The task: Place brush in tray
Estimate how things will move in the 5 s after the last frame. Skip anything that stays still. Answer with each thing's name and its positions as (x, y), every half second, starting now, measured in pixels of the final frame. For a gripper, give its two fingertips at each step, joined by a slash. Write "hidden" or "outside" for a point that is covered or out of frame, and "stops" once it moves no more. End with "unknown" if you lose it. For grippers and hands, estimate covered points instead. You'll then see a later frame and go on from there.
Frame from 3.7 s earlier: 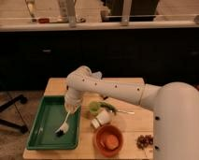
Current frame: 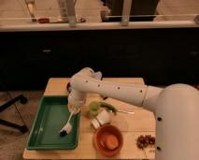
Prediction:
white dish brush: (68, 125) (68, 125) (68, 125) (63, 130) (58, 135) (58, 133) (58, 132) (58, 132) stops
robot's right gripper: (73, 114)/(70, 113) (73, 114)/(70, 113) (73, 113)/(71, 113) (65, 118)/(64, 118) (60, 122)/(59, 122) (59, 121)/(58, 120) (61, 119)/(59, 119) (61, 119)/(60, 118) (66, 121)/(55, 117) (70, 122)/(49, 115) (69, 121)/(48, 115)

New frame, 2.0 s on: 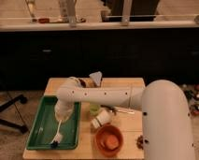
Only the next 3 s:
white dish brush: (58, 135) (58, 133) (58, 132) (58, 132) stops
robot's right gripper: (60, 122)/(59, 122) (59, 121)/(58, 120) (61, 119)/(59, 119) (61, 119)/(60, 118) (66, 121)/(55, 117) (70, 122)/(49, 115) (69, 121)/(48, 115)

